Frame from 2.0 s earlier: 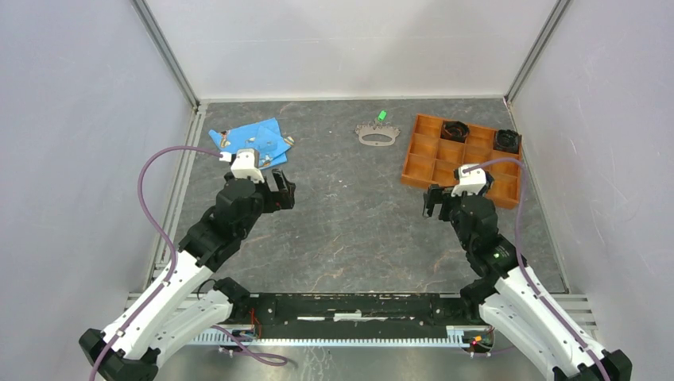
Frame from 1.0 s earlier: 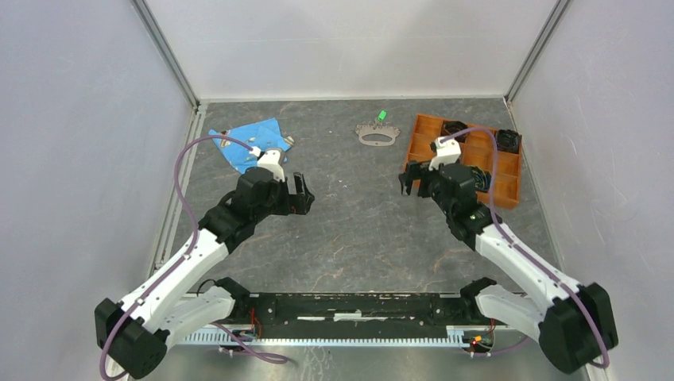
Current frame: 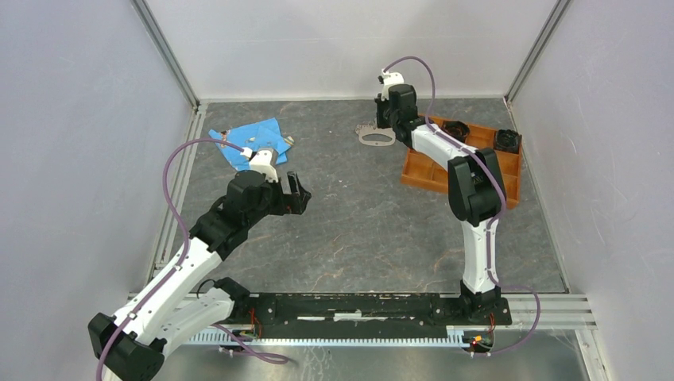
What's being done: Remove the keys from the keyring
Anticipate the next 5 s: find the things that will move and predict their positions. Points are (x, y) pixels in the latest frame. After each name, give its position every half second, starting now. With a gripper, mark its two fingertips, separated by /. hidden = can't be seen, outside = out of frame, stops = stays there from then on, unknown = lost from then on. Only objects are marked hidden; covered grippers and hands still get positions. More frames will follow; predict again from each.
metal keyring plate with handle: (377, 134) (377, 134) (377, 134) (377, 134) (370, 150) (360, 176) (349, 212) (352, 237) stops
robot's left gripper: (281, 193)/(309, 194) (281, 193)/(308, 193) (281, 193)/(307, 193) (282, 192)/(308, 193) (281, 192)/(307, 193) (283, 202)/(307, 198) (284, 220)/(305, 211) (298, 228)/(317, 221) (323, 239)/(336, 235) (327, 237)/(334, 234) (331, 238)/(334, 237)
robot's right gripper: (380, 114)/(380, 114) (380, 124)/(380, 124) (381, 127)/(381, 127) (382, 131)/(382, 131) (388, 147)/(388, 147) (370, 178)/(370, 177) (342, 223)/(343, 223) (345, 246)/(357, 238) (372, 247)/(387, 239) (369, 248)/(379, 243) (355, 247)/(362, 245)

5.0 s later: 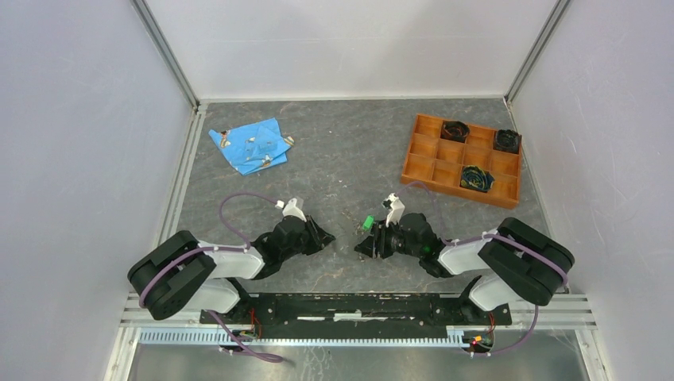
metal keyring plate with handle: (348, 238) (344, 237) (343, 235) (344, 239) (344, 240) (344, 242) (346, 249) (342, 244) (337, 219) (324, 190) (312, 184)
key with green tag: (366, 225) (368, 226) hidden (368, 234) (367, 233) (366, 233) (358, 236) hidden (344, 219) (333, 193) hidden
robot's left gripper: (331, 238)/(334, 237) (329, 237)/(332, 236) (319, 234)/(327, 231) (324, 240)/(330, 238) (329, 240)/(333, 239) (328, 241)/(333, 240) (321, 238)/(329, 236) (316, 237)/(323, 234) (319, 231)/(326, 228) (324, 218)/(330, 216) (319, 195)/(323, 196)
robot's right gripper: (355, 247)/(363, 244) (356, 246)/(356, 246) (356, 240)/(358, 239) (362, 246)/(366, 246) (358, 244)/(363, 244) (360, 243)/(360, 243) (354, 238)/(354, 238) (350, 227)/(350, 227) (348, 206)/(348, 206) (340, 177)/(340, 177) (322, 160)/(322, 160)

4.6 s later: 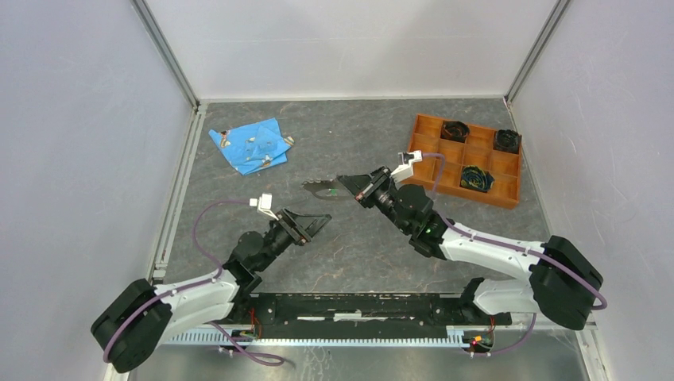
metal keyring plate with handle: (323, 188) (310, 182) (298, 177) (308, 183) (316, 193) (324, 205) (331, 222) (334, 228) (336, 225) (337, 224) (343, 215)
key with green tag: (332, 192) hidden hidden (323, 187) (326, 198) (330, 211) hidden hidden hidden hidden hidden
robot's left gripper: (323, 217)/(330, 215) (319, 195)/(323, 195) (317, 182)/(320, 186) (309, 179)/(308, 184) (307, 181)/(307, 181) (317, 183)/(317, 183) (329, 204)/(329, 204) (335, 211)/(335, 211) (337, 208)/(337, 208) stops
robot's right gripper: (339, 176)/(339, 176) (321, 159)/(321, 159) (313, 161)/(313, 161) (329, 161)/(329, 161) (337, 170)/(337, 170) (349, 194)/(366, 191) (358, 235)/(374, 216) (360, 250)/(364, 239) (358, 251)/(360, 246) (357, 245)/(358, 244) (361, 239)/(361, 239)

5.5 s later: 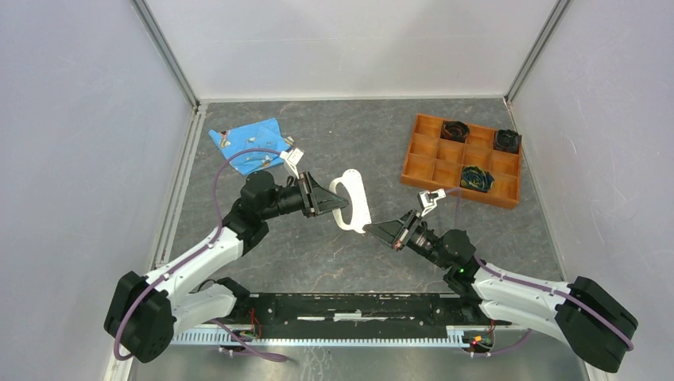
metal keyring plate with handle: (351, 201) (351, 201) (349, 201) (351, 208) (355, 216) (356, 220) (355, 221) (354, 226) (353, 233) stops
robot's left gripper: (346, 203)/(348, 202) (347, 199)/(347, 199) (346, 199)/(346, 199) (348, 205)/(348, 205) (353, 214)/(353, 214) (353, 217)/(353, 217) (353, 218)/(353, 218) (351, 225)/(351, 225) (351, 228)/(351, 228) stops
robot's right gripper: (364, 225)/(364, 225) (363, 225)/(363, 225) (366, 224)/(372, 219) (388, 214)/(406, 199) (378, 243)/(390, 219) (374, 251)/(382, 227) (372, 249)/(376, 233) (371, 247)/(374, 235) (370, 249)/(371, 240) (365, 249)/(367, 240) (364, 250)/(365, 244)

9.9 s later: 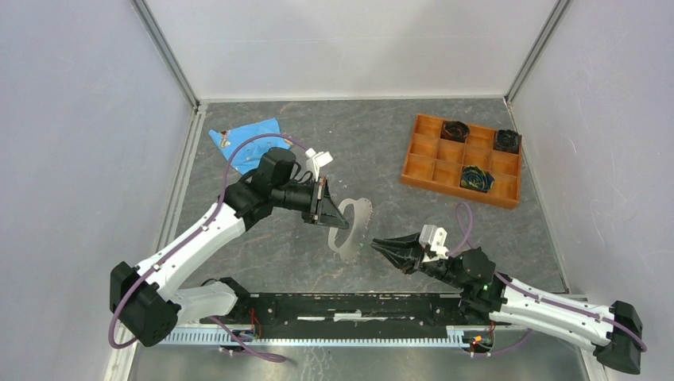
metal keyring plate with handle: (351, 228) (350, 229) (350, 229) (350, 229) (350, 229) (350, 228) (349, 234) (349, 239) (349, 248) stops
key with green tag: (361, 247) (362, 246) (361, 249) (362, 245) (361, 247) (360, 249) (359, 254) (357, 258) (360, 267) hidden (359, 273)
robot's left gripper: (348, 226)/(348, 226) (347, 226)/(347, 226) (347, 226)/(347, 226) (347, 226)/(347, 226) (348, 227)/(348, 227) (348, 226)/(348, 226) (348, 224)/(348, 224) (346, 233)/(346, 233) (345, 244)/(345, 244) stops
robot's right gripper: (371, 243)/(372, 241) (366, 245)/(368, 241) (362, 243)/(363, 239) (362, 239)/(362, 239) (366, 237)/(366, 237) (368, 240)/(368, 240) (367, 247)/(371, 237) (363, 259)/(367, 244) (362, 271)/(364, 256) stops

